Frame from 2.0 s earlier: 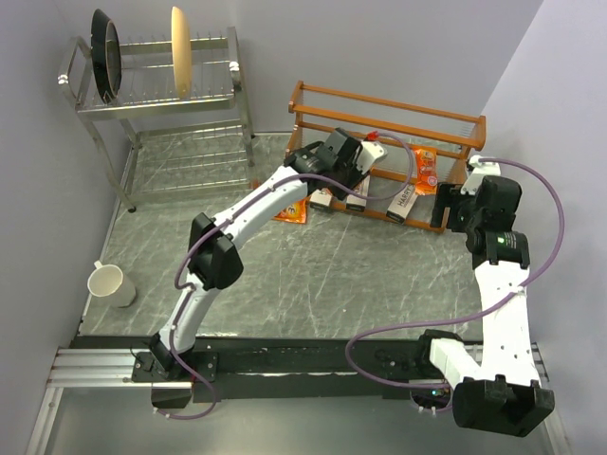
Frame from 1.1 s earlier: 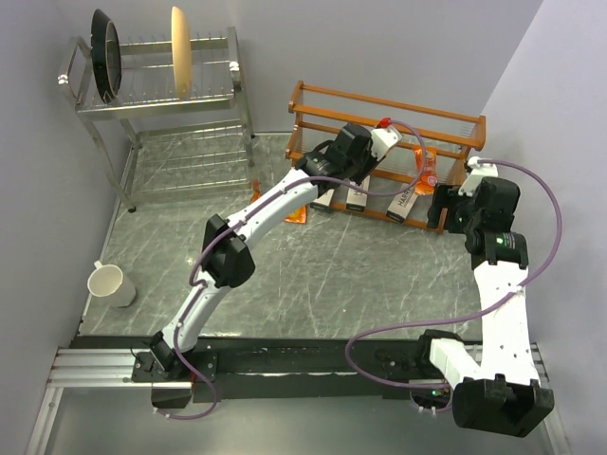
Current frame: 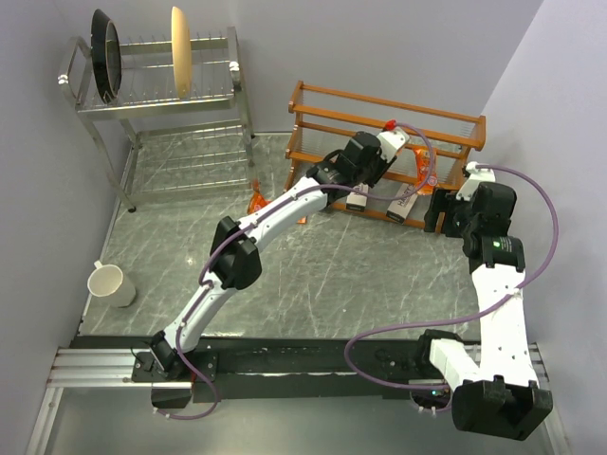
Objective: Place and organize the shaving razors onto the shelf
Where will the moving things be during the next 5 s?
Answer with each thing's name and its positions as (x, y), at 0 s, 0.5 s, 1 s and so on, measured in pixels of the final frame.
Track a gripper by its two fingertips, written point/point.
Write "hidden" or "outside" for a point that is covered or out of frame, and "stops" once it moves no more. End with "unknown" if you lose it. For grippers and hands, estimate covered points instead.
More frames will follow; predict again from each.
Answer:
orange razor packet: hidden (377, 155) (377, 153) (377, 153) (377, 152) (380, 150) (388, 151) stops
robot's left gripper: (372, 163)/(380, 170) (364, 152)/(377, 163) (352, 154)/(375, 174) (304, 137)/(323, 141) (331, 157)/(344, 153) (345, 149)/(351, 146) (361, 162)/(364, 159) (352, 173)/(365, 164) (368, 161)/(375, 155) stops

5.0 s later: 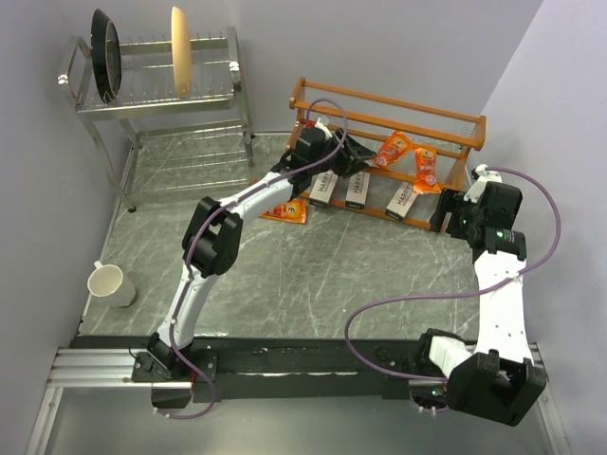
orange razor packet: (392, 150) (393, 150) (387, 151) (384, 152) (379, 153) (379, 155) (382, 157) (385, 158) (386, 157) (387, 156) (375, 152)
robot's left gripper: (367, 165)/(375, 155) (370, 162)/(370, 161) (367, 169)/(367, 169) (364, 168)/(364, 168) (359, 166)/(359, 166) (357, 163)/(357, 163) (357, 162)/(357, 162) (362, 170)/(364, 163) (363, 166)/(365, 160) (362, 168)/(362, 168) (353, 160)/(353, 160)

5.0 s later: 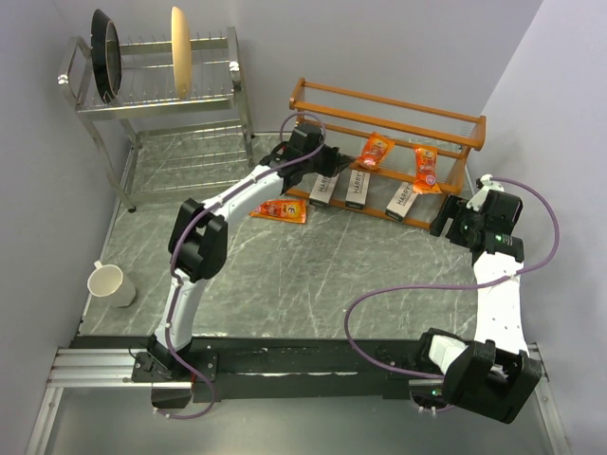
orange razor packet: (278, 209) (278, 209) (278, 209) (278, 209) (280, 213) (286, 222) (286, 223) (288, 222) (292, 220) (297, 210) (300, 229)
robot's left gripper: (354, 160)/(354, 160) (323, 172)/(334, 146) (273, 185)/(292, 201) (271, 187)/(269, 214) (272, 201)/(268, 226) (272, 219)/(273, 242) (266, 220)/(286, 239) (255, 225)/(272, 237) (271, 238)/(271, 238) (285, 215)/(285, 215) (277, 245)/(289, 240)
robot's right gripper: (432, 225)/(460, 234) (432, 225)/(461, 235) (429, 226)/(457, 233) (426, 225)/(455, 231) (425, 225)/(454, 231) (423, 229)/(451, 234) (421, 230)/(448, 235) (421, 230)/(448, 235) (420, 230)/(448, 236) (422, 226)/(449, 232) (392, 223)/(418, 220)

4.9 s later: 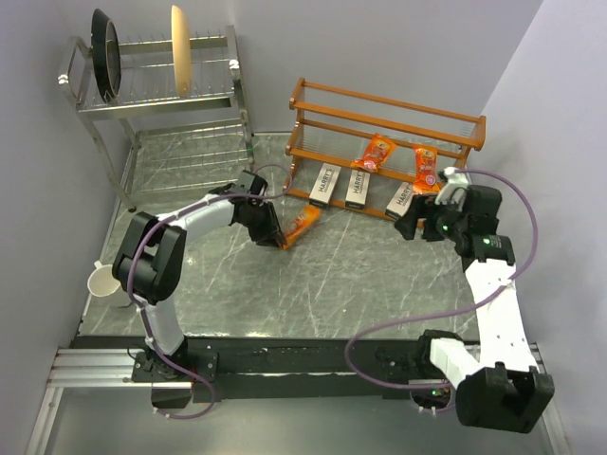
orange razor packet: (300, 227) (302, 234) (304, 232) (310, 227) (304, 197) (302, 141) (326, 135) (333, 139) (332, 143) stops
robot's left gripper: (278, 245)/(285, 241) (269, 259)/(281, 248) (279, 247)/(284, 238) (287, 234)/(287, 234) (286, 198)/(286, 198) (293, 136)/(293, 136) (327, 134)/(327, 134) (332, 128)/(332, 128) (325, 138)/(325, 138) (308, 167)/(308, 167) (316, 157)/(316, 157)

